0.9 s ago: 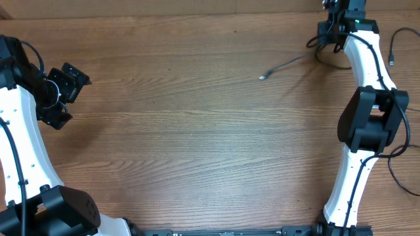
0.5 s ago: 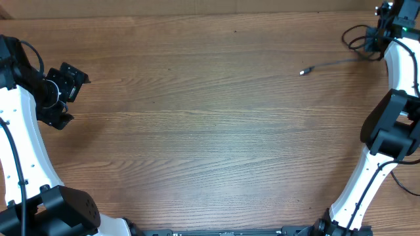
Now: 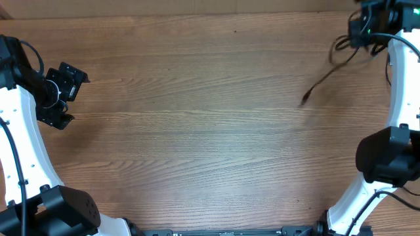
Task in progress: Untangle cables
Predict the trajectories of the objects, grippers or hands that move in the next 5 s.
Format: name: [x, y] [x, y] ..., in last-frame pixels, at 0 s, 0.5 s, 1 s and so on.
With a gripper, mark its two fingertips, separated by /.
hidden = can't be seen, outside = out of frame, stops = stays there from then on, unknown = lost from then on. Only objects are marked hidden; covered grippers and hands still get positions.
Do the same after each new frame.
black looped USB cable: [341, 59] [338, 63] [336, 68] [333, 72] stops
robot's left gripper: [75, 114]/[89, 81] [75, 114]/[89, 81] [75, 116]/[91, 83] [105, 87]/[138, 68] [105, 91]/[140, 72] stops
robot's right gripper: [355, 33]/[355, 33] [355, 43]/[389, 37] outside [389, 42]/outside [361, 116]/outside [349, 131]/[405, 117] [347, 132]/[401, 117] [323, 155]/[369, 135] [313, 160]/[358, 138] [292, 137]/[331, 121] [311, 131]/[350, 124]

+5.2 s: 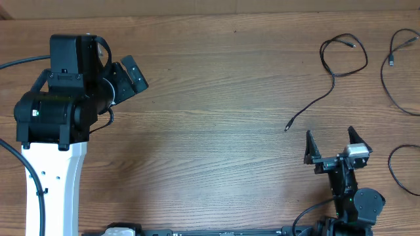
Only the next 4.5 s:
robot's left gripper: [105, 91]/[140, 72] [105, 91]/[140, 72] [104, 91]/[140, 72] [78, 119]/[118, 99] [87, 156]/[126, 149] [112, 140]/[145, 137] [115, 138]/[150, 139] stops

